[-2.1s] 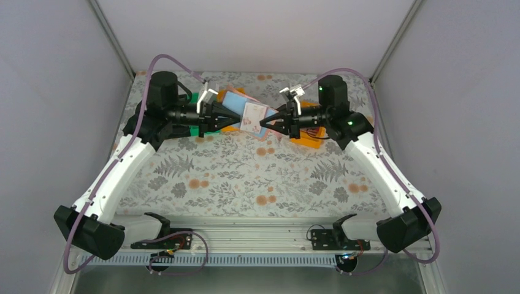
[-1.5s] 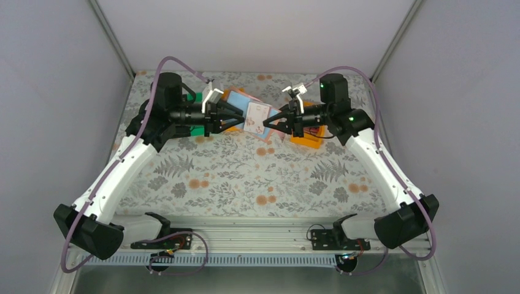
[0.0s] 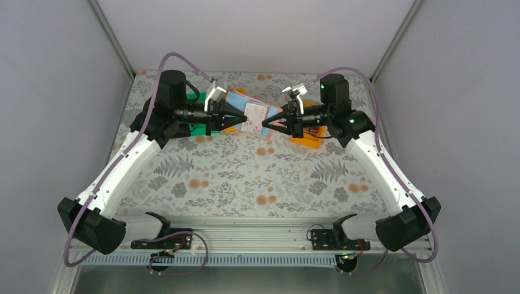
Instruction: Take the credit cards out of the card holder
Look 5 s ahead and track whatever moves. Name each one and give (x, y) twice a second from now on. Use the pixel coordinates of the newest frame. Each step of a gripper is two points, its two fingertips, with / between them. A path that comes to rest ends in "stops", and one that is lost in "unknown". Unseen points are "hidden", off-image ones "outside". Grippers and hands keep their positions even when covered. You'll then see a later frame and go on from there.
blue and pink card holder: (252, 114) (252, 114) (252, 116) (251, 116) (250, 114) (252, 117) (252, 120) (256, 120) (257, 120) (266, 118) (272, 131)
white patterned card: (254, 118) (254, 118) (255, 120) (254, 120) (253, 118) (254, 121) (254, 123) (251, 123) (248, 121) (227, 106) (203, 107)
robot's left gripper: (247, 118)/(247, 118) (246, 117)/(246, 117) (246, 118)/(246, 118) (246, 120)/(246, 120) (244, 118)/(244, 118) (246, 121)/(246, 122) (244, 123)/(244, 123) (241, 121)/(241, 121) (247, 123)/(247, 124) (222, 103)/(222, 103) (200, 108)/(200, 108)
robot's right gripper: (263, 123)/(263, 123) (263, 124)/(263, 123) (264, 125)/(264, 124) (265, 127)/(265, 126) (267, 127)/(267, 121) (265, 124)/(265, 123) (266, 125)/(266, 125) (270, 125)/(270, 125) (269, 126)/(269, 125) (281, 120)/(281, 120) (280, 137)/(280, 136)

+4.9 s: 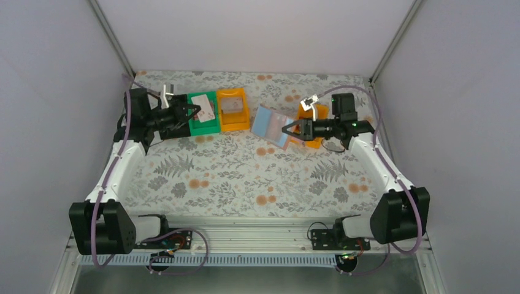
blue and pink card holder: (273, 128) (262, 155) (251, 181) stops
white patterned card: (203, 108) (204, 103) (204, 98) (219, 100) (234, 103) (242, 110) (235, 118) (228, 126) (236, 124) hidden (232, 105)
robot's left gripper: (199, 108)/(199, 108) (199, 103)/(199, 103) (200, 98)/(200, 98) (221, 101)/(221, 101) (226, 105)/(226, 106) (208, 110)/(212, 135) (223, 134)/(221, 137) (225, 135)/(225, 135) (245, 111)/(245, 111) (239, 90)/(239, 90) (234, 99)/(234, 99)
robot's right gripper: (282, 130)/(283, 130) (258, 173)/(259, 173) (267, 162)/(281, 163) (234, 106)/(240, 95) (231, 113)/(232, 113) (243, 122)/(243, 122) (232, 136)/(232, 137) (228, 138)/(229, 138) (275, 114)/(291, 121) (294, 119)/(309, 128) (294, 120)/(309, 131)

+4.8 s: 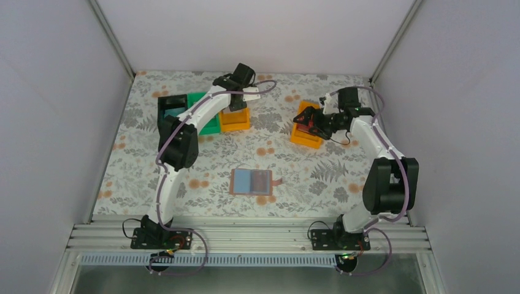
robot's left gripper: (236, 98)/(236, 99) (232, 100)/(232, 100) (232, 98)/(233, 101) (234, 85)/(238, 102) (236, 81)/(246, 95) (213, 176)/(229, 173) (232, 182)/(245, 177) (237, 185)/(240, 184) stops
robot's right gripper: (294, 120)/(309, 130) (294, 120)/(308, 131) (293, 120)/(307, 131) (293, 121)/(307, 131) (274, 153)/(291, 155) (253, 181)/(268, 180) (250, 182)/(264, 182) (242, 178)/(254, 179) (259, 162)/(271, 165) (272, 178)/(288, 178) (258, 180)/(276, 178)

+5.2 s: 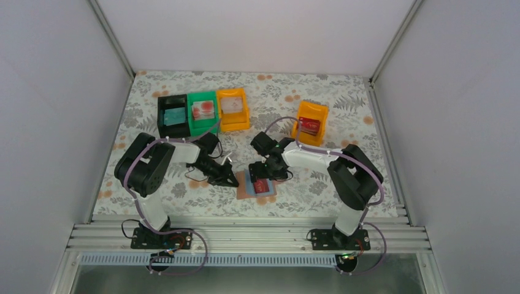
blue and pink card holder: (257, 184) (253, 185) (245, 187) (238, 189) (237, 189) (240, 178) (246, 157) (248, 149) (254, 146) (266, 139) (259, 135)
red VIP card: (260, 184) (258, 184) (254, 186) (249, 187) (246, 187) (253, 178) (259, 159) (261, 152) hidden hidden hidden
robot's left gripper: (238, 186)/(238, 186) (236, 178)/(247, 175) (239, 180)/(245, 176) (236, 182)/(241, 179) (236, 182)/(237, 182) (241, 172)/(241, 172) (245, 145)/(245, 145) (246, 142)/(246, 142) (231, 126)/(240, 134) (248, 127)/(252, 133) (245, 127)/(248, 131)
robot's right gripper: (251, 180)/(272, 178) (249, 181)/(272, 178) (242, 179)/(263, 178) (243, 178)/(257, 179) (242, 178)/(256, 179) (250, 178)/(261, 179) (262, 153)/(273, 143) (264, 150)/(266, 147) (271, 141)/(271, 140) (274, 138)/(275, 138) (260, 131)/(261, 131)

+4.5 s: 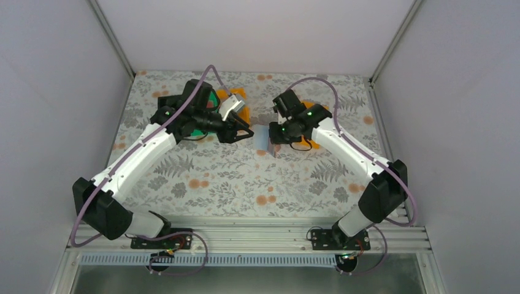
blue and pink card holder: (265, 138) (258, 135) (252, 132) (247, 130) (248, 129) (248, 127) (249, 127) (252, 127) (251, 153) (247, 175) (242, 181)
red VIP card: hidden hidden hidden (251, 135) (250, 133) (252, 132) (250, 131) (247, 131) (234, 118) (230, 113) (233, 118)
robot's left gripper: (249, 127)/(253, 133) (245, 127)/(248, 131) (246, 127)/(248, 130) (249, 131)/(249, 131) (248, 130)/(248, 131) (244, 128)/(243, 132) (244, 130)/(244, 130) (240, 130)/(240, 130) (222, 112)/(222, 112) (224, 114)/(224, 114) (225, 117)/(225, 117)
robot's right gripper: (273, 138)/(274, 138) (260, 131)/(260, 130) (255, 132)/(255, 131) (255, 135)/(258, 129) (259, 142)/(259, 141) (261, 140)/(261, 139) (260, 140)/(261, 139) (265, 141)/(265, 140) (270, 149)/(271, 149) (252, 183)/(253, 183) (262, 163)/(274, 160)

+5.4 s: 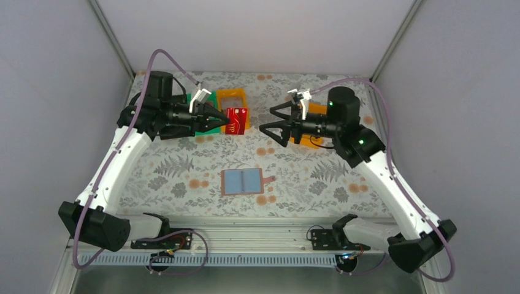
red VIP card: (236, 121) (237, 110) (237, 98) (241, 120) (244, 141) (241, 137) (240, 104) (242, 102) (298, 110) (307, 124) (308, 125)
robot's left gripper: (229, 120)/(229, 120) (227, 103)/(227, 103) (230, 97)/(230, 97) (228, 102)/(230, 114) (235, 126)/(234, 137) (237, 133)/(237, 133) (231, 97)/(231, 97) (232, 95)/(232, 97) (215, 96)/(229, 106) (207, 98)/(222, 108) (205, 97)/(221, 106)
robot's right gripper: (259, 128)/(269, 110) (248, 125)/(255, 115) (238, 104)/(240, 102) (245, 121)/(245, 120) (247, 146)/(247, 146) (246, 145)/(251, 136) (252, 119)/(262, 108) (249, 112)/(249, 112) (304, 119)/(304, 119) (318, 128)/(318, 128) (309, 124)/(309, 124)

